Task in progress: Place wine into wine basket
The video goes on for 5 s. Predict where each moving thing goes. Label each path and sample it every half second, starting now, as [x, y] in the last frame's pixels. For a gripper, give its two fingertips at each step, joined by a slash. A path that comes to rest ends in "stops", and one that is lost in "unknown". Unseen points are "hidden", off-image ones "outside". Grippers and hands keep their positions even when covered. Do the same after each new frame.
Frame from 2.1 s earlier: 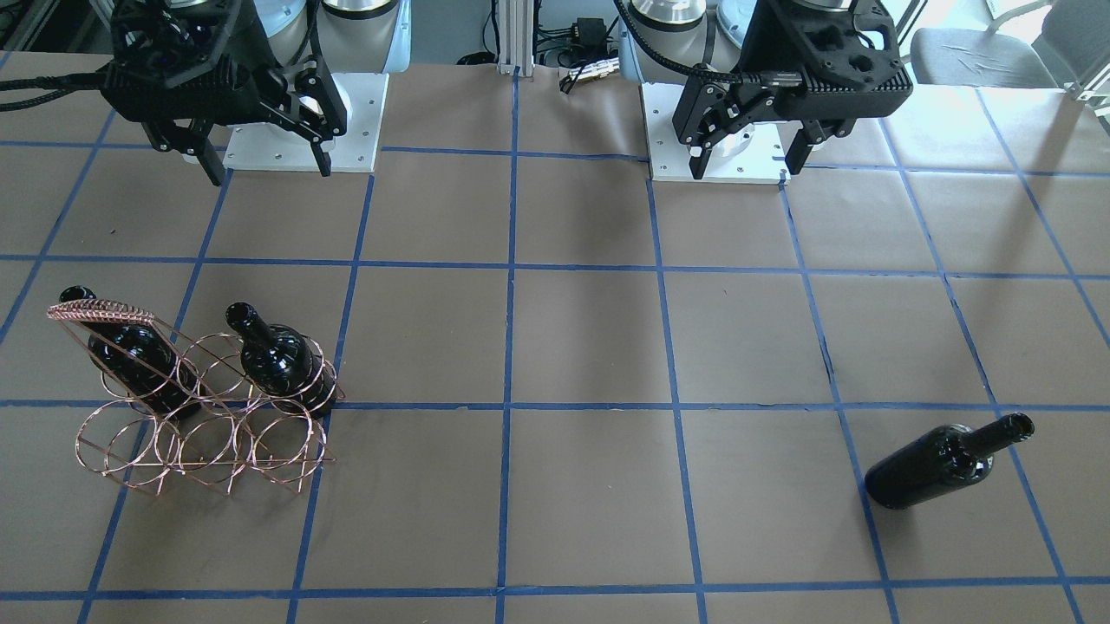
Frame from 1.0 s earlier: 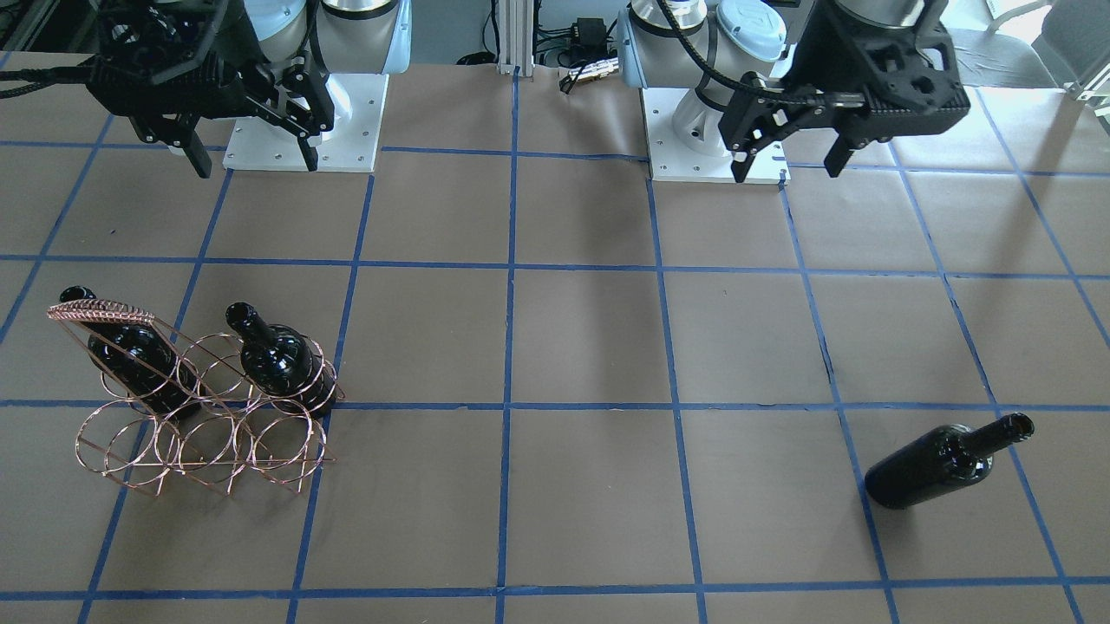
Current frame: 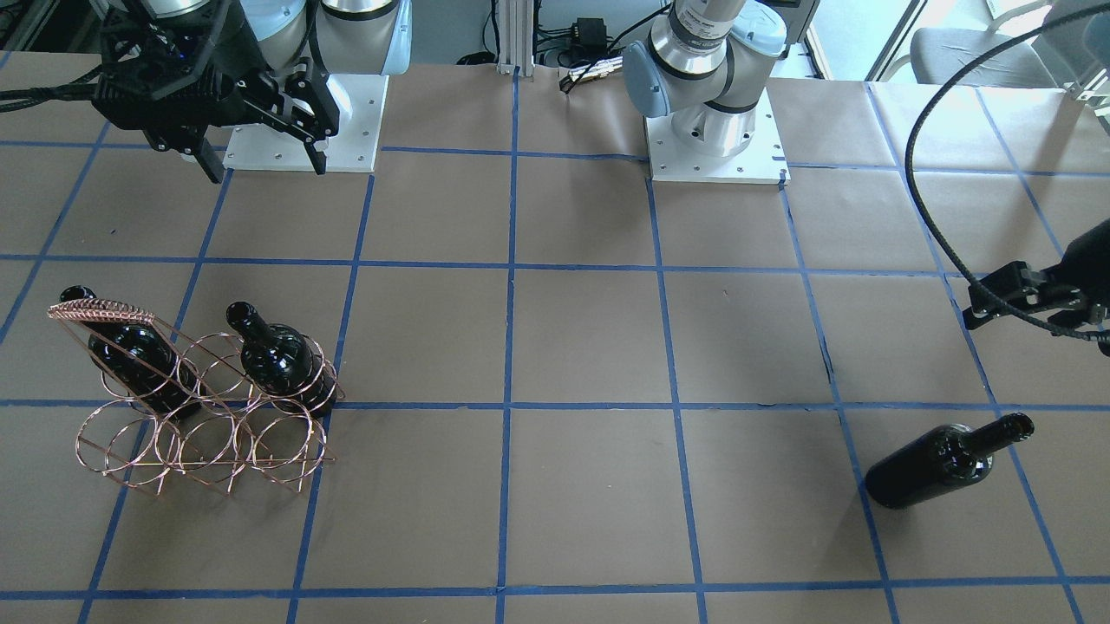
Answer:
dark wine bottle: [940, 463] [940, 463] [940, 463] [940, 463] [940, 463] [940, 463] [934, 458] [874, 408] [815, 359] [755, 310] [669, 310]
robot's left gripper: [1016, 330]/[943, 323] [1005, 401]/[933, 386] [992, 434]/[922, 418] [978, 451]/[908, 440] [970, 453]/[908, 443] [969, 442]/[911, 433] [950, 437]/[921, 433] [953, 424]/[928, 420] [888, 364]/[863, 363] [779, 283]/[754, 285] [700, 275]/[676, 280]

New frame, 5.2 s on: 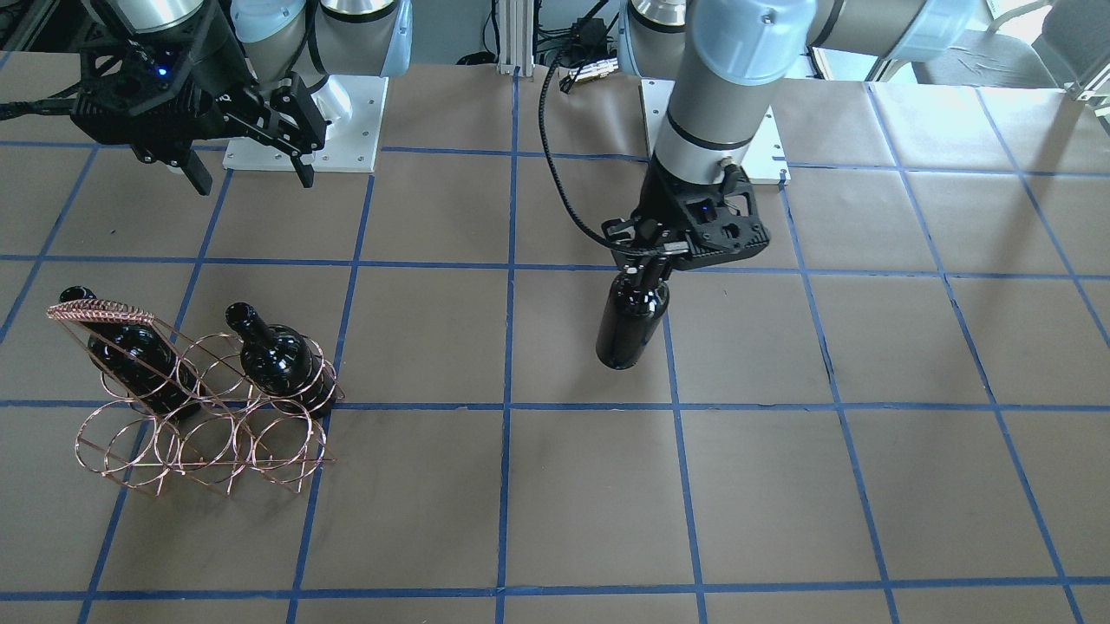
dark wine bottle: [636, 310] [601, 301] [565, 292] [536, 285] [539, 289] stops
robot's left gripper: [658, 269]/[634, 274] [554, 238]/[530, 242] [538, 228]/[513, 231] [547, 238]/[522, 241] [550, 244]/[525, 247] [569, 236]/[509, 242] [610, 193]/[533, 203] [721, 192]/[641, 203] [760, 186]/[679, 193] [767, 184]/[685, 182] [775, 188]/[691, 180]
robot's right gripper: [306, 177]/[209, 179] [304, 177]/[208, 180] [305, 177]/[208, 180] [304, 177]/[208, 180] [305, 177]/[208, 180] [305, 177]/[208, 180] [305, 176]/[209, 179] [351, 166]/[256, 165] [487, 162]/[400, 155] [561, 174]/[479, 168] [577, 219]/[497, 213]

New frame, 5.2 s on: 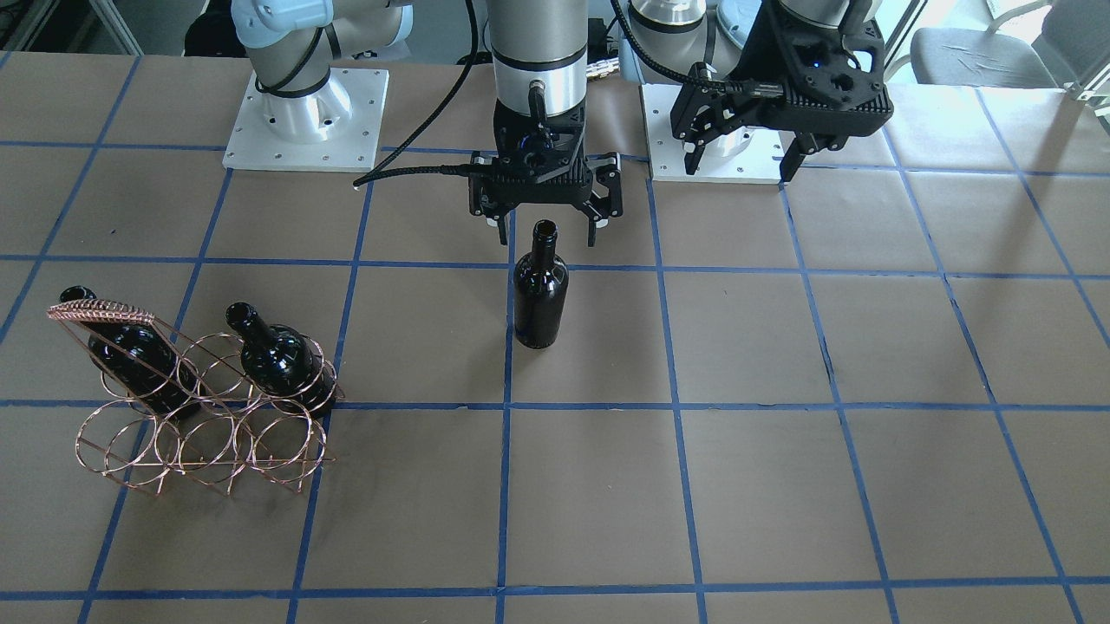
dark wine bottle: [541, 293] [541, 293] [541, 293] [541, 293] [541, 293] [541, 293] [541, 293] [524, 287] [450, 272] [319, 251] [208, 240]
robot's right gripper: [581, 236]/[503, 231] [583, 265]/[508, 260] [568, 264]/[497, 258] [565, 251]/[496, 244] [567, 241]/[501, 235] [557, 241]/[513, 238] [549, 240]/[520, 238] [544, 237]/[520, 237] [454, 195]/[424, 194] [294, 157]/[260, 158] [180, 165]/[144, 167]

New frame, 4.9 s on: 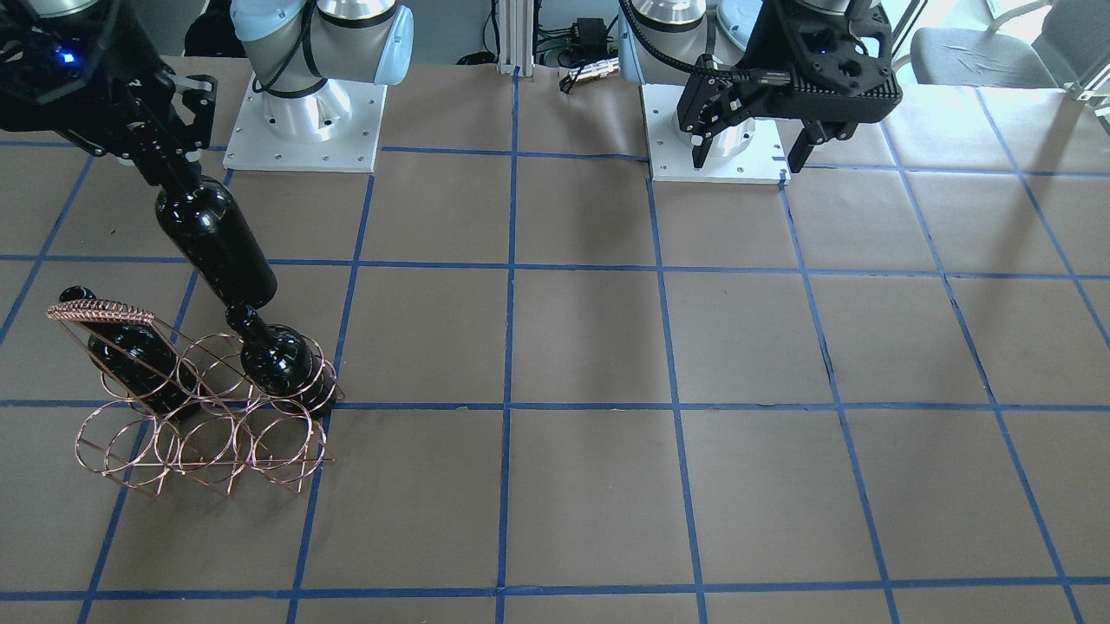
dark wine bottle: [212, 234] [190, 269] [169, 304] [178, 321] [184, 330] [190, 339] [199, 350] [205, 358] stops
robot's right gripper: [196, 163]/[160, 165] [151, 190]/[115, 191] [140, 236]/[104, 238] [139, 256]/[103, 258] [143, 263]/[107, 265] [150, 273]/[115, 276] [165, 291]/[133, 294] [178, 307]/[147, 310] [184, 314]/[153, 317] [186, 316]/[156, 319] [193, 312]/[132, 317]

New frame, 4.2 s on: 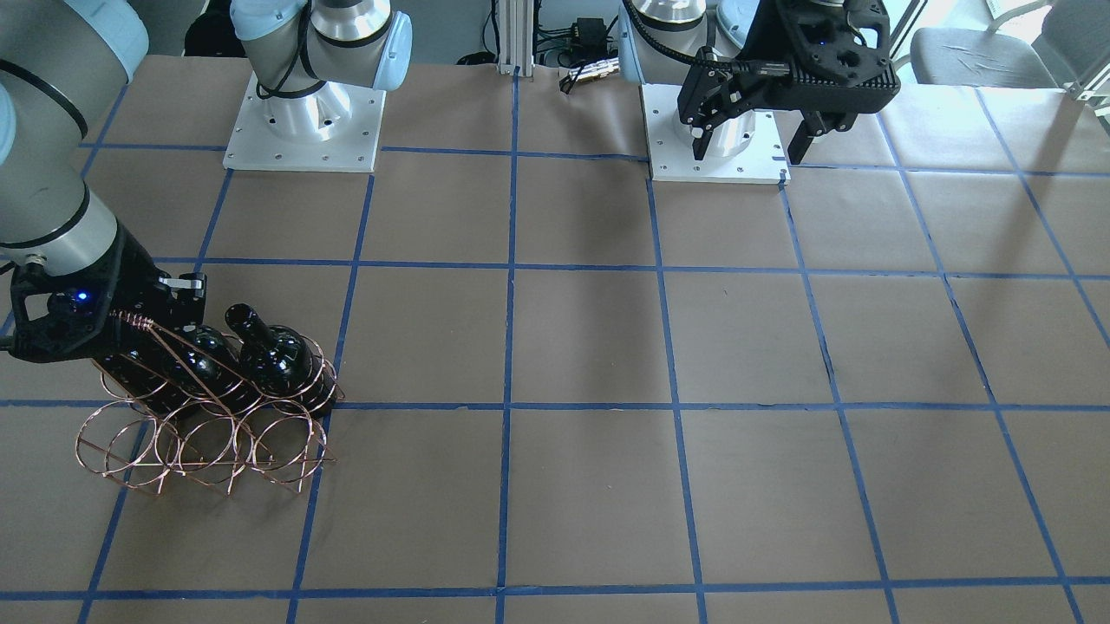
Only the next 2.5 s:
robot's right gripper: [184, 314]/[154, 317] [187, 317]/[157, 319] [194, 296]/[111, 302] [218, 204]/[116, 208] [293, 139]/[193, 138] [315, 141]/[216, 138]

